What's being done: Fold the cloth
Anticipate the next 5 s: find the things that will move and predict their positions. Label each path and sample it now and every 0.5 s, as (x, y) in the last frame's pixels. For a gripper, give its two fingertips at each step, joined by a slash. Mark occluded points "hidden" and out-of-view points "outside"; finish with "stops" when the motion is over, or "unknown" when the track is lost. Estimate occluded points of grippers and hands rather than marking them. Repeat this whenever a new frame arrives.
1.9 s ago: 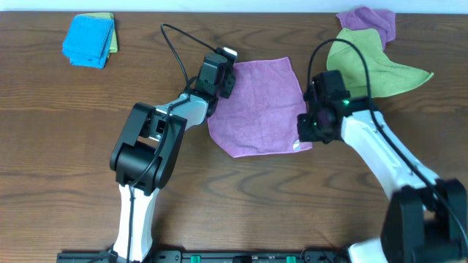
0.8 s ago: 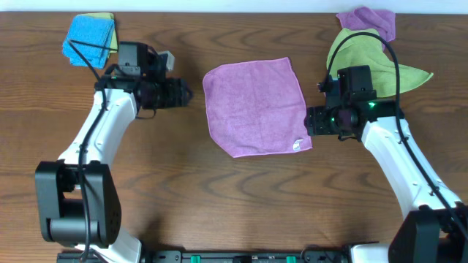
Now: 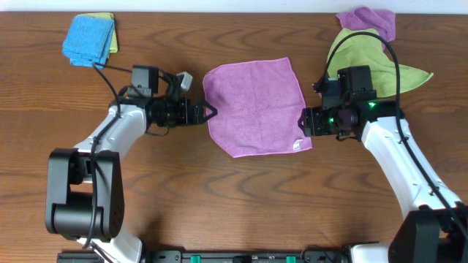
robot's left gripper: (196, 114)/(217, 112) (201, 127)/(220, 124) (210, 130)/(228, 126) (219, 136)/(235, 131) (222, 142)/(236, 135) (227, 143)/(237, 134) (228, 149)/(237, 138) (215, 161)/(232, 151) (198, 143)/(223, 140) (201, 143)/(226, 141) (208, 145)/(232, 144)
robot's right gripper: (299, 123)/(321, 122) (299, 123)/(321, 120) (299, 122)/(321, 120) (299, 123)/(321, 120) (299, 123)/(321, 120) (299, 123)/(321, 120) (299, 123)/(321, 120) (298, 124)/(321, 119) (303, 129)/(324, 127) (305, 139)/(323, 140) (307, 149)/(323, 151)

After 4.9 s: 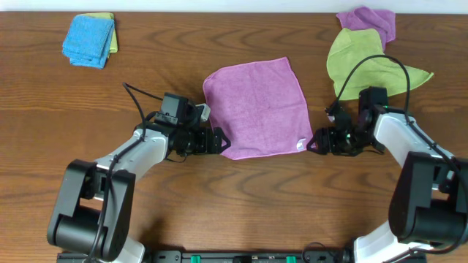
robot's left gripper: (206, 146)/(230, 145) (215, 143)/(238, 142) (215, 143)/(238, 142) (216, 146)/(238, 144) (215, 146)/(237, 144) (215, 148)/(237, 145) (219, 142)/(240, 141) (226, 154)/(243, 150) (228, 161)/(243, 156) (230, 164)/(237, 161) (231, 163)/(235, 161)
robot's right gripper: (308, 148)/(324, 149) (308, 146)/(318, 148) (307, 146)/(315, 147) (310, 145)/(310, 145) (309, 146)/(309, 146) (311, 140)/(311, 140) (311, 141)/(311, 141) (312, 135)/(312, 135) stops

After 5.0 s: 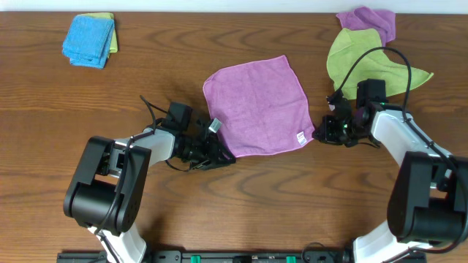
robot's left gripper: (231, 163)/(235, 161) (230, 163)/(231, 163) (229, 163)/(229, 163) (225, 140)/(225, 140) (211, 144)/(212, 144) (208, 145)/(222, 143) (213, 149)/(226, 146) (218, 150)/(230, 146) (224, 150)/(234, 146) (227, 156)/(235, 152) (228, 156)/(233, 153)
robot's right gripper: (314, 136)/(314, 136) (314, 136)/(314, 136) (314, 137)/(314, 137) (315, 128)/(315, 128) (303, 120)/(303, 120) stops

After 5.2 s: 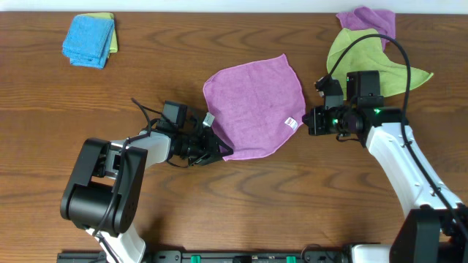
purple cloth with white tag: (254, 107) (254, 107) (254, 107) (253, 97) (250, 90) (248, 83) (246, 79) (243, 78) (247, 78) stops
robot's left gripper: (228, 155)/(233, 152) (230, 155)/(233, 153) (232, 151)/(232, 151) (219, 119)/(219, 119) (207, 100)/(208, 100) (207, 77)/(208, 77) (201, 65)/(202, 65) (201, 68)/(201, 68) (216, 75)/(216, 75) (209, 80)/(209, 79) (208, 87)/(208, 86)
robot's right gripper: (304, 119)/(304, 119) (304, 119)/(304, 119) (304, 119)/(304, 119) (304, 110)/(304, 110) (286, 97)/(286, 97) (284, 82)/(284, 82) (282, 59)/(282, 59) (286, 65)/(286, 65) (296, 71)/(296, 71) stops

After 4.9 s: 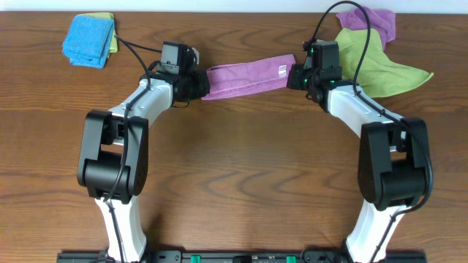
purple cloth with white tag: (248, 77) (248, 77) (248, 77) (247, 79) (247, 79) (247, 79) (247, 79) (247, 79) (247, 80) (244, 83) (240, 84)
robot's left gripper: (208, 87)/(208, 86) (201, 89)/(215, 86) (202, 87)/(218, 83) (201, 64)/(202, 64) (195, 82)/(214, 79) (206, 79)/(218, 77) (201, 76)/(224, 74) (199, 76)/(225, 74) (199, 78)/(225, 77) (195, 83)/(223, 81) (196, 80)/(213, 80)
robot's right gripper: (295, 72)/(295, 72) (291, 72)/(301, 73) (290, 72)/(301, 74) (297, 56)/(297, 56) (293, 61)/(293, 61) (290, 63)/(290, 63) (288, 72)/(288, 72) (287, 76)/(287, 76) (286, 85)/(286, 85) (278, 94)/(278, 94) (273, 98)/(273, 98)

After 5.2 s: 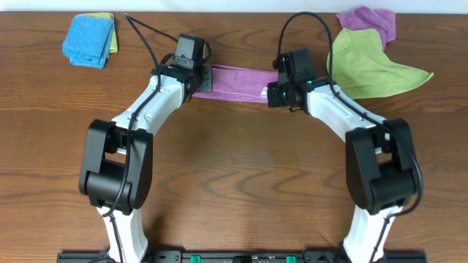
robot's left gripper: (199, 77)/(202, 77) (200, 73)/(201, 73) (202, 84)/(202, 84) (201, 89)/(202, 89) (201, 89)/(202, 89) (201, 89)/(202, 89) (201, 89)/(202, 89) (201, 88)/(202, 89) (202, 90)/(203, 90) (205, 91)/(206, 91) (216, 93)/(217, 93)
robot's right gripper: (274, 94)/(274, 94) (273, 92)/(273, 92) (278, 77)/(278, 77) (292, 73)/(303, 74) (280, 78)/(298, 86) (276, 82)/(294, 92) (274, 81)/(290, 91) (264, 82)/(275, 89) (270, 87)/(270, 87) (270, 72)/(270, 72) (277, 82)/(277, 82)

